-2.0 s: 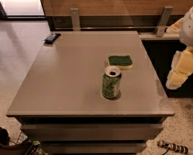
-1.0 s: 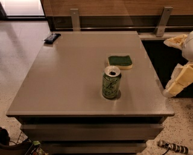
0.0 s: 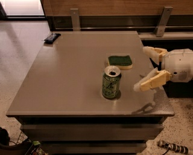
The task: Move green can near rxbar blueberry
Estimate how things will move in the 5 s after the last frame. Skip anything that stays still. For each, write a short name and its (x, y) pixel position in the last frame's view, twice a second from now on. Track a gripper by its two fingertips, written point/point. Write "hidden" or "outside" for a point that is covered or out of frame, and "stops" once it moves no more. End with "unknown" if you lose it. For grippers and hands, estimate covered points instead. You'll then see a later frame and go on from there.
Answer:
green soda can: (111, 82) (111, 82) (111, 82) (111, 82) (111, 82) (111, 81) (110, 82) (111, 72) (114, 48) (107, 28) (97, 19)
robot gripper with yellow fingers: (136, 88)/(144, 50) (126, 90)/(136, 54) (120, 94)/(130, 57) (117, 94)/(126, 60) (112, 90)/(120, 65) (108, 86)/(114, 69) (106, 86)/(111, 71) (106, 74)/(112, 61) (109, 49)/(113, 38) (102, 28)/(107, 19) (92, 19)/(97, 11)

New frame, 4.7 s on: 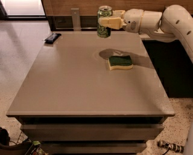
green soda can: (104, 22) (93, 17) (81, 13) (79, 15) (73, 19) (67, 23) (67, 28) (67, 30) (65, 30) (65, 31) (64, 31)
robot gripper with yellow fingers: (100, 21)/(105, 13) (88, 17)/(93, 10) (76, 14)/(81, 6) (74, 15)/(79, 8) (68, 18)/(73, 11) (62, 23)/(67, 16) (61, 28)/(67, 21) (61, 30)/(66, 23) (60, 30)/(65, 23) (59, 31)/(64, 24) (58, 31)/(64, 24)

